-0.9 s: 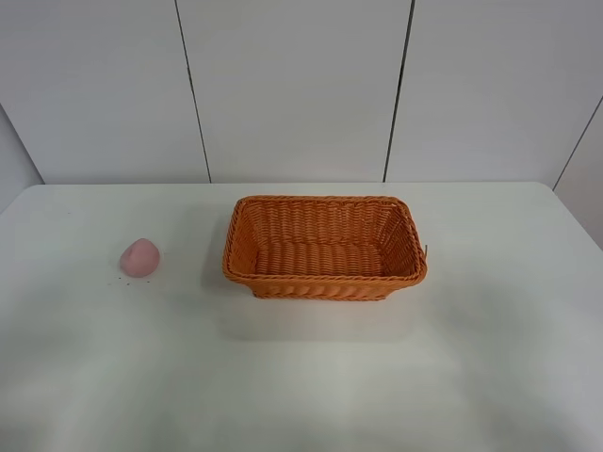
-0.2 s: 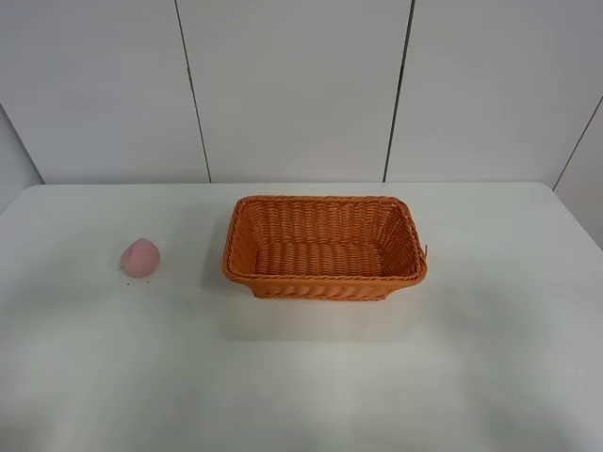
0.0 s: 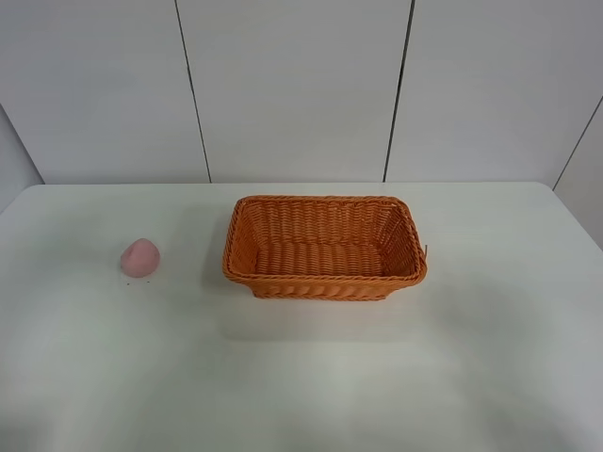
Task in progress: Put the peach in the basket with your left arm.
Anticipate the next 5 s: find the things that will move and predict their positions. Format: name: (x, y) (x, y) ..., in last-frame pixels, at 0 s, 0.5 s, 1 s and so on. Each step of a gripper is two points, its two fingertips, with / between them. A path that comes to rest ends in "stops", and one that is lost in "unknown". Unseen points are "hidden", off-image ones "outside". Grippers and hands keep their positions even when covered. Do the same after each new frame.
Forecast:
pink peach: (139, 258) (139, 258) (139, 258) (141, 260) (128, 244) (132, 188) (226, 212) (305, 243) (310, 256) (304, 254) (303, 253)
black gripper: outside outside (96, 231)/(136, 230) (115, 257)/(152, 256) (117, 238)/(136, 245) (122, 177)/(139, 187) (218, 203)/(233, 213) (290, 230)/(312, 240) (251, 215)/(292, 227) (171, 176)/(212, 182) (123, 174)/(168, 176)

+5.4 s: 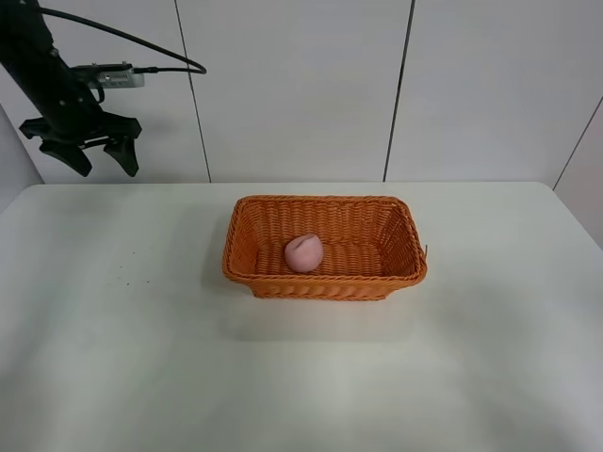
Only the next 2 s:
black gripper: (85, 176)/(133, 176) (0, 250)/(55, 250) outside outside outside

